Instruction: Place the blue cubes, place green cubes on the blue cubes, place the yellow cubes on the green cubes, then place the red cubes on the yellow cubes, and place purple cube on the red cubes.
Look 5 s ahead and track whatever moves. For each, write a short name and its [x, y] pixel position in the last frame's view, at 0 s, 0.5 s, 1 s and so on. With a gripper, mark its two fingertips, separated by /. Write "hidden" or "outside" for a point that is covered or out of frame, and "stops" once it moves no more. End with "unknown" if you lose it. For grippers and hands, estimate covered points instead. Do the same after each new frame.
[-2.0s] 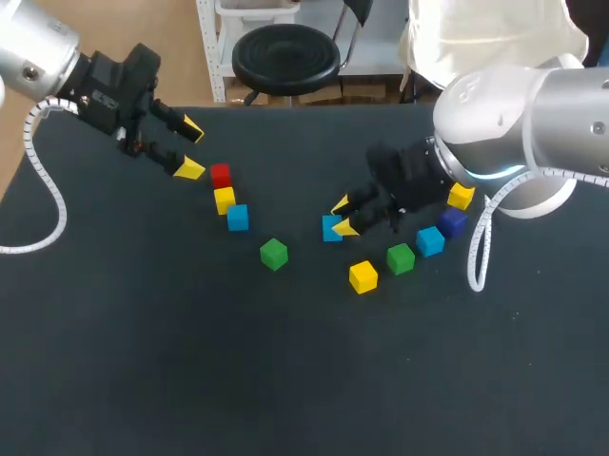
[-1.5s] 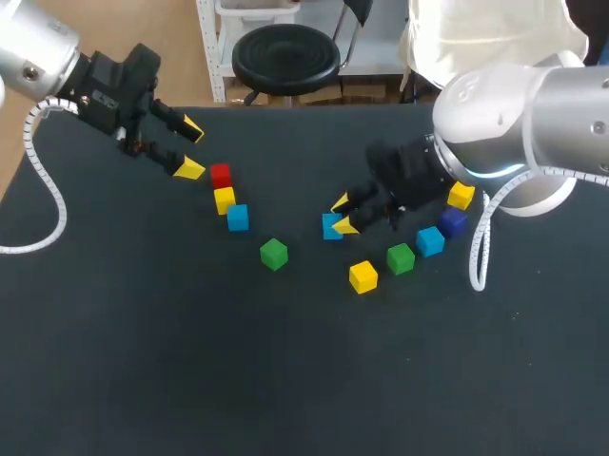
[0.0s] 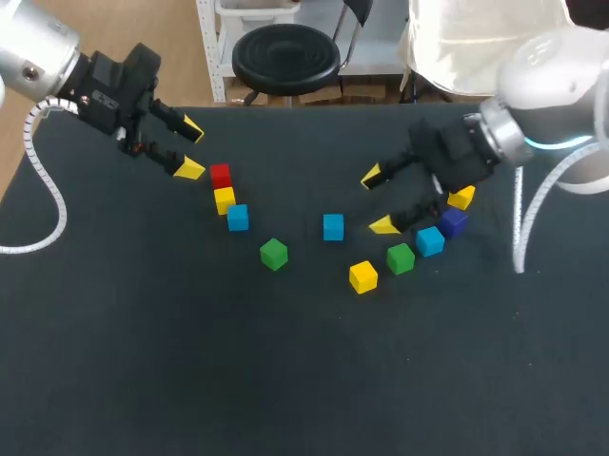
blue cube: [430, 241] [430, 241] [430, 241] [430, 241] [430, 241] [430, 241] [430, 243] [430, 243] [424, 234] [414, 223] [390, 215]
robot's right gripper: [374, 228]/[366, 187] [399, 235]/[388, 192] [436, 243]/[417, 200] [448, 244]/[426, 209] [446, 253]/[426, 216] [440, 259]/[422, 223] [434, 248]/[426, 232] [441, 261]/[424, 225] [433, 247]/[427, 234] [417, 225]/[415, 212] [392, 218]/[391, 205]

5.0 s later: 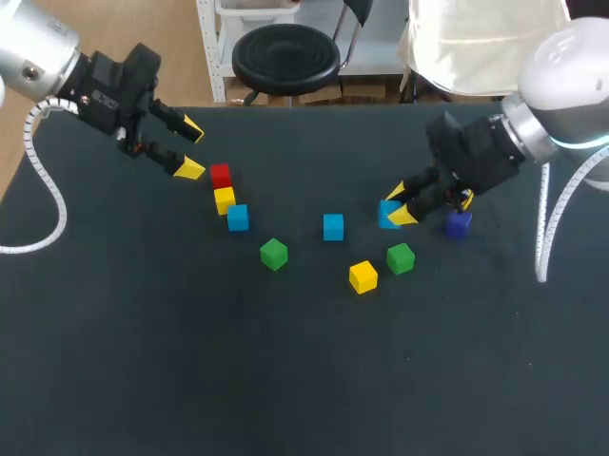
blue cube: [390, 215] [386, 211] [370, 219] [365, 228] [362, 230] stops
robot's right gripper: [392, 218]/[391, 205] [390, 214]/[388, 201] [373, 225]/[370, 211] [366, 235]/[364, 220] [367, 233]/[365, 220] [361, 234]/[360, 220] stops

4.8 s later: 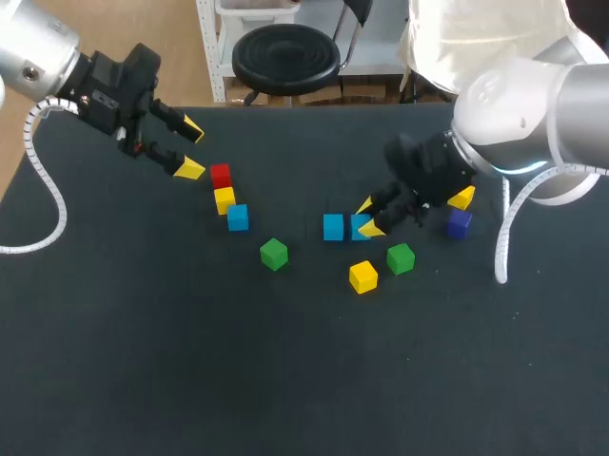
robot's right gripper: [363, 232]/[361, 219] [361, 230]/[360, 217] [362, 231]/[360, 218] [362, 231]/[361, 218] [362, 230]/[360, 217] [362, 228]/[360, 215] [363, 233]/[361, 220] [363, 232]/[361, 218] [363, 232]/[361, 219] [363, 232]/[361, 218] [366, 237]/[363, 200]

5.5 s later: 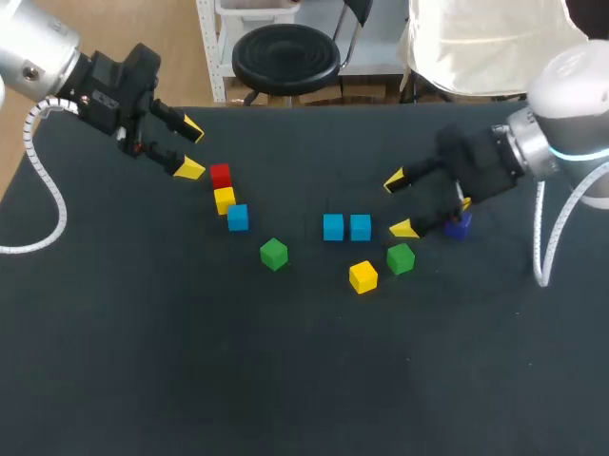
robot's left gripper: [199, 138]/[199, 171] [199, 138]/[199, 171] [204, 150]/[200, 184] [227, 188]/[219, 223] [229, 181]/[221, 215] [224, 176]/[221, 211] [224, 187]/[219, 222] [229, 189]/[228, 224] [236, 185]/[231, 222] [242, 195]/[237, 234] [240, 198]/[237, 237]

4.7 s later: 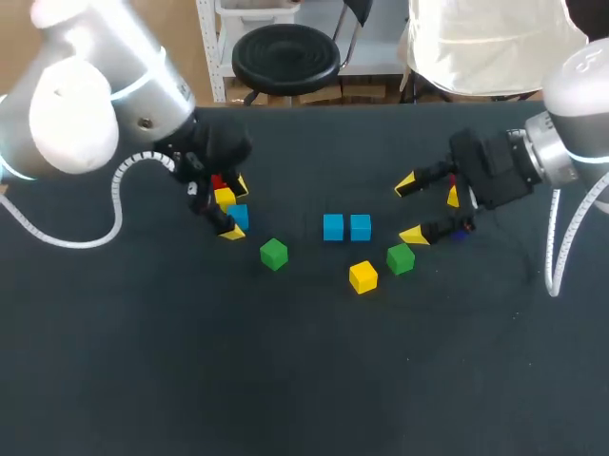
blue cube: [238, 218] [238, 218] [237, 220] [236, 222] [235, 223] [235, 223] [237, 226] [240, 219] [243, 209] [250, 196] [258, 187]
robot's left gripper: [242, 195]/[239, 235] [239, 202]/[236, 241] [241, 200]/[238, 239] [237, 212]/[236, 231] [228, 205]/[231, 241] [226, 206]/[229, 240] [229, 216]/[231, 234] [231, 215]/[232, 236] [235, 218]/[236, 230] [249, 178]/[247, 192] [257, 172]/[254, 186]

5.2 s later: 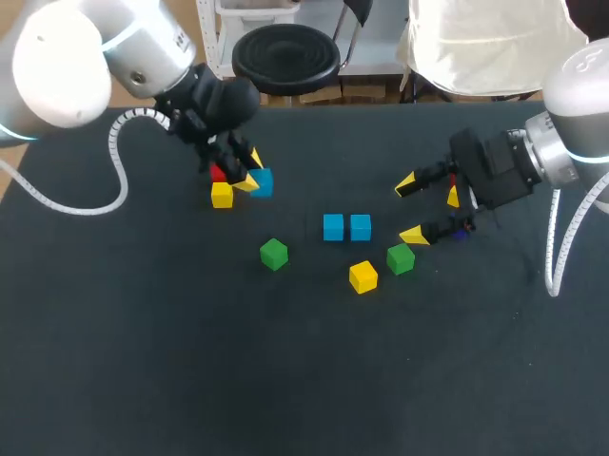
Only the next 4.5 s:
blue cube: [262, 183] [297, 200] [299, 211] [293, 217] [294, 216] [296, 217] [297, 219] [299, 220] [303, 222] [306, 226]
robot's left gripper: [257, 172]/[254, 186] [297, 189]/[295, 203] [297, 201]/[296, 214] [290, 206]/[289, 219] [291, 206]/[290, 218] [293, 204]/[292, 216] [296, 209]/[295, 220] [295, 211]/[295, 222] [299, 214]/[299, 225] [303, 217]/[302, 228]

